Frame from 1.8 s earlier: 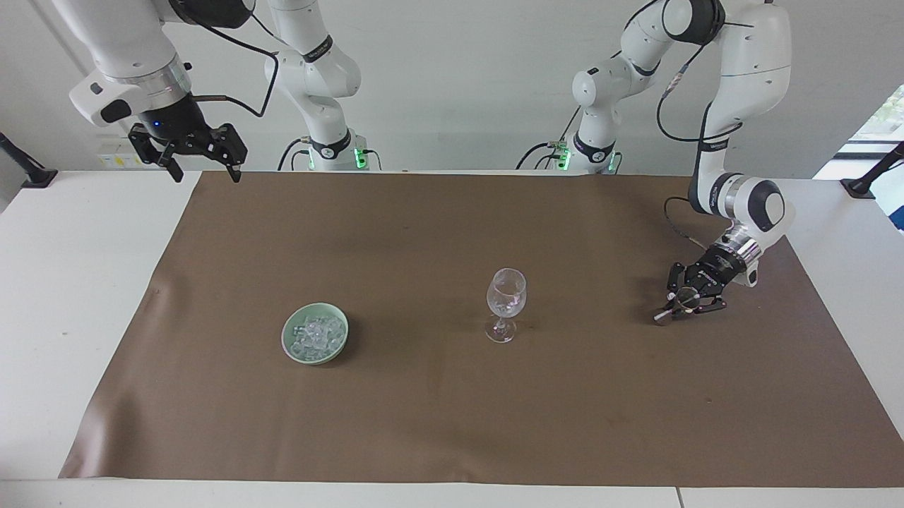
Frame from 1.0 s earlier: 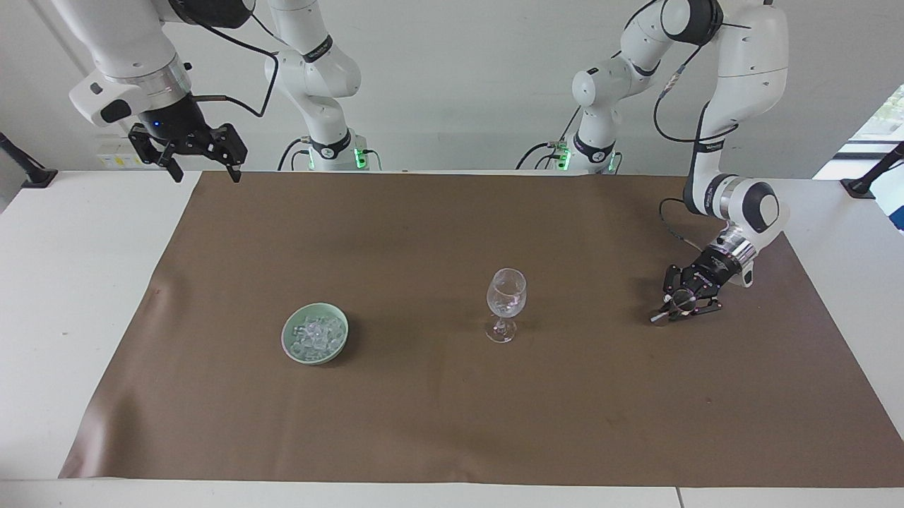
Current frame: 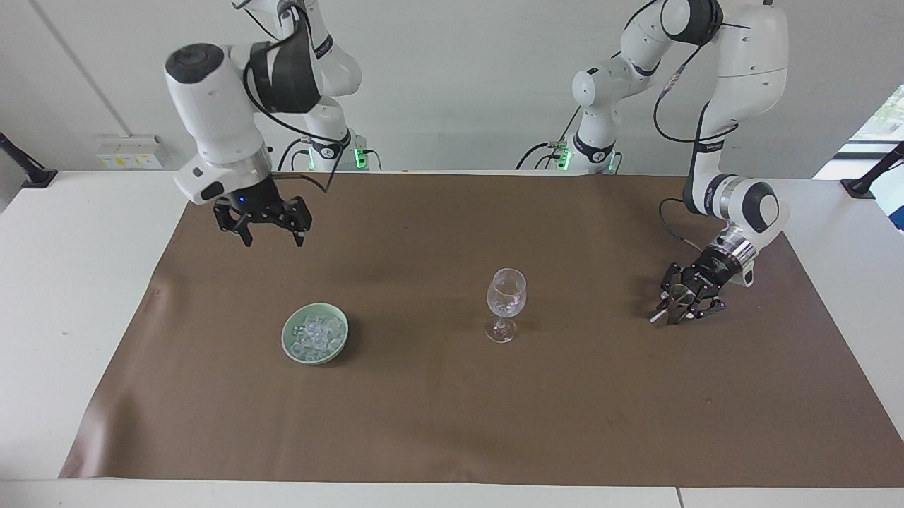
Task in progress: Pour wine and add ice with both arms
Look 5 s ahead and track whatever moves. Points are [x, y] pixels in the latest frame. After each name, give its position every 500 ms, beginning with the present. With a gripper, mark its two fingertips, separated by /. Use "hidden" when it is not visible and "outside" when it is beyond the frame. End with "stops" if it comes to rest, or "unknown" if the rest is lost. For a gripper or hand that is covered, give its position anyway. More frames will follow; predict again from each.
robot's left gripper: [680, 325]/[660, 308] [688, 327]/[656, 299] [692, 322]/[661, 293] [719, 308]/[691, 279] [754, 288]/[730, 259] [758, 265]/[747, 242] [738, 250]/[748, 234] [704, 240]/[735, 232] [678, 228]/[721, 228] [676, 199]/[724, 201] [675, 191]/[722, 194]
robot's right gripper: [268, 265]/[313, 264] [285, 315]/[327, 314] [287, 322]/[329, 321] [293, 331]/[328, 330] [298, 335]/[326, 334] [301, 335]/[329, 334] [303, 335]/[327, 334] stops

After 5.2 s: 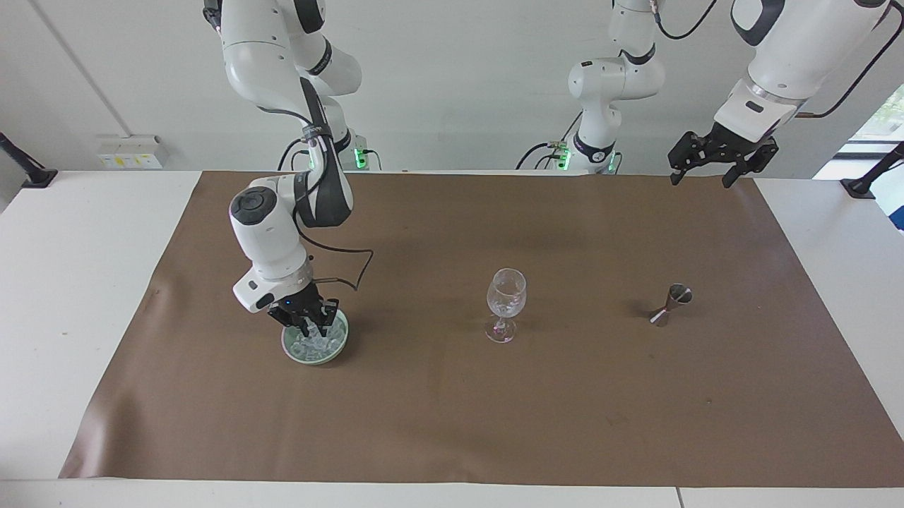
clear ice cube: [314, 330] [313, 330] [309, 327] [345, 309] [395, 290] [455, 263] [486, 257] [497, 265] [505, 273] stops
robot's right gripper: [308, 334]/[323, 334] [308, 334]/[323, 334] [299, 330]/[315, 330] [337, 314]/[353, 314] [392, 292]/[407, 293] [447, 269]/[464, 269] [479, 258]/[496, 257] [496, 272]/[512, 271] [499, 280]/[516, 279] stops

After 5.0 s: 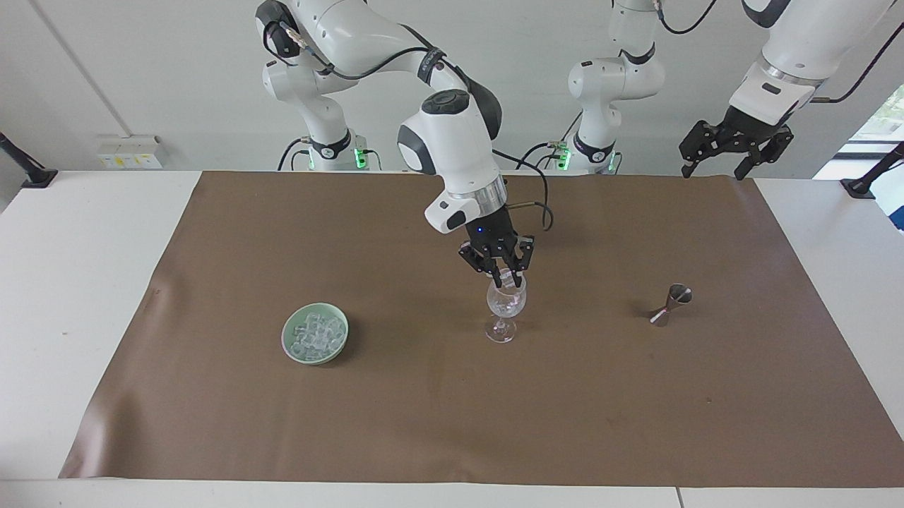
clear ice cube: [507, 279] [507, 280] [506, 303] stops
robot's right gripper: [501, 285]/[517, 284] [501, 284]/[519, 283] [501, 283]/[521, 282] [499, 274]/[520, 272] [430, 262]/[454, 261] [371, 244]/[397, 244] [285, 211]/[315, 211] [193, 171]/[239, 171] [167, 163]/[218, 165] stops

